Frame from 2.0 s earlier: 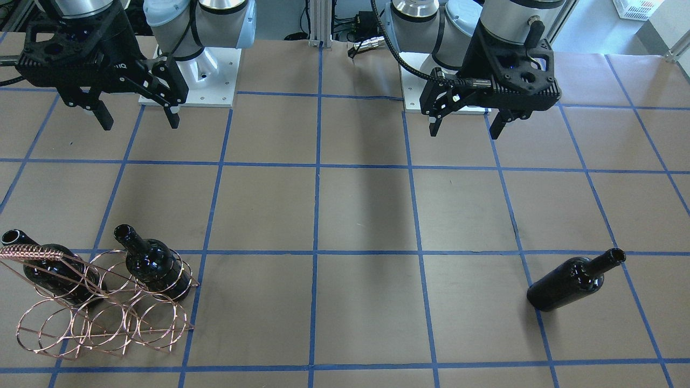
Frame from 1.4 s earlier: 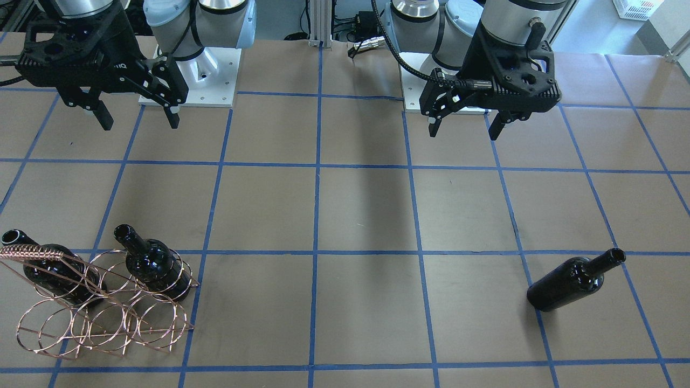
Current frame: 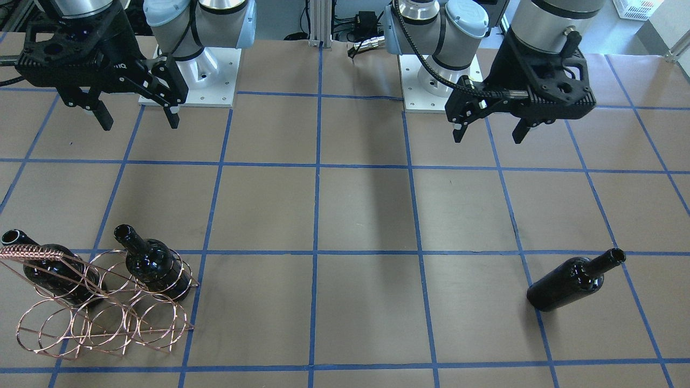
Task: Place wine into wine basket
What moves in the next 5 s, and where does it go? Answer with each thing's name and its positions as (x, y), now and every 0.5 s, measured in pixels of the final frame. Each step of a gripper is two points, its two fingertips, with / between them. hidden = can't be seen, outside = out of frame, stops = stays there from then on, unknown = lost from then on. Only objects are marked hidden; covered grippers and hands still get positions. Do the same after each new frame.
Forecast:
dark wine bottle: (570, 281) (570, 281) (570, 281) (570, 281) (570, 281) (570, 281) (570, 281) (570, 281) (566, 280) (503, 254) (427, 223)
robot's left gripper: (514, 140)/(460, 139) (611, 161)/(560, 164) (648, 205)/(600, 211) (645, 241)/(600, 248) (631, 254)/(589, 260) (624, 261)/(585, 267) (615, 264)/(583, 270) (604, 265)/(585, 268) (599, 262)/(585, 265) (552, 235)/(536, 236) (439, 179)/(423, 178)

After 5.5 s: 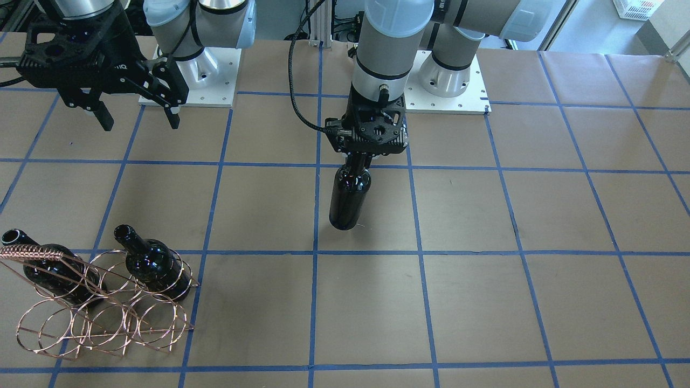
dark wine bottle: (350, 193) (336, 187) (327, 183) (329, 181) stops
robot's left gripper: (364, 164)/(348, 163) (346, 157)/(330, 156) (338, 156)/(323, 154) (339, 156)/(324, 155) (342, 157)/(327, 156) (351, 161)/(332, 160) (353, 161)/(327, 159) (376, 162)/(338, 161) (490, 161)/(443, 164) (532, 133)/(480, 135) (518, 125)/(467, 126)
robot's right gripper: (171, 124)/(107, 124) (171, 124)/(107, 124) (171, 124)/(107, 124) (171, 124)/(107, 124) (171, 124)/(107, 124) (171, 124)/(107, 124) (171, 124)/(107, 124) (171, 124)/(108, 124) (212, 126)/(152, 126) (298, 135)/(244, 133) (355, 149)/(305, 146)

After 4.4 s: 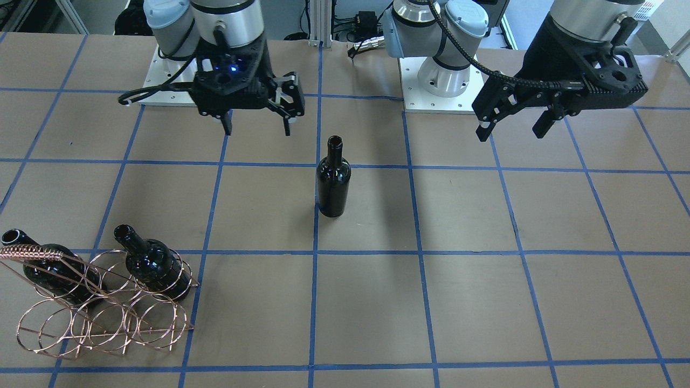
dark wine bottle: (333, 183) (333, 183) (333, 183) (333, 183) (332, 183) (328, 183) (316, 183) (232, 170) (144, 165) (98, 179) (91, 204)
robot's left gripper: (532, 137)/(481, 140) (520, 128)/(469, 129) (517, 116)/(466, 116) (512, 111)/(462, 111) stops
robot's right gripper: (279, 132)/(224, 131) (346, 147)/(295, 144) (357, 151)/(311, 147) (352, 160)/(309, 156) (349, 158)/(311, 155) (339, 158)/(323, 157) (320, 153)/(304, 152) (233, 133)/(213, 131) (121, 121)/(98, 119) (43, 133)/(19, 132) (22, 186)/outside

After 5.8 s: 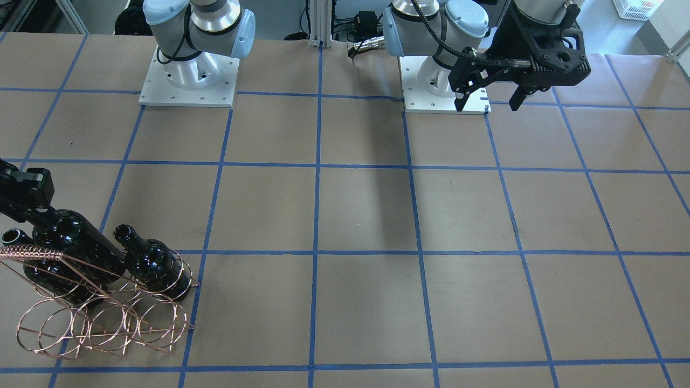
dark wine bottle: (79, 242) (83, 251) (87, 260) (97, 265) (100, 265) stops
robot's left gripper: (509, 109)/(459, 109) (509, 108)/(459, 108) (509, 108)/(460, 108) (509, 108)/(459, 108) (509, 108)/(459, 108) (509, 108)/(459, 108) (509, 107)/(459, 108) (509, 108)/(459, 108) (499, 108)/(448, 107) (502, 116)/(449, 115) (518, 131)/(461, 130)
robot's right gripper: (36, 212)/(12, 212) (41, 219)/(17, 220) (47, 237)/(24, 238) (63, 247)/(41, 248) (72, 247)/(50, 248) (81, 248)/(45, 250) (94, 223)/(30, 227) (111, 140)/(39, 141) (180, 94)/(112, 92) (223, 99)/(162, 94) (214, 103)/(153, 102)

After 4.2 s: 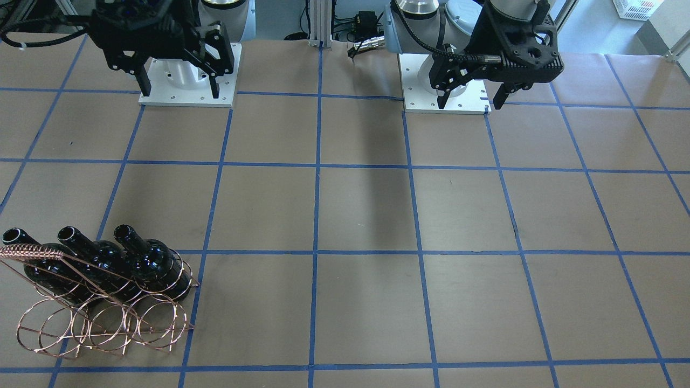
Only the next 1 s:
robot's left gripper: (494, 108)/(442, 107) (513, 123)/(458, 122) (512, 135)/(456, 132)
robot's right gripper: (211, 93)/(146, 89) (220, 99)/(160, 96) (206, 105)/(142, 105)

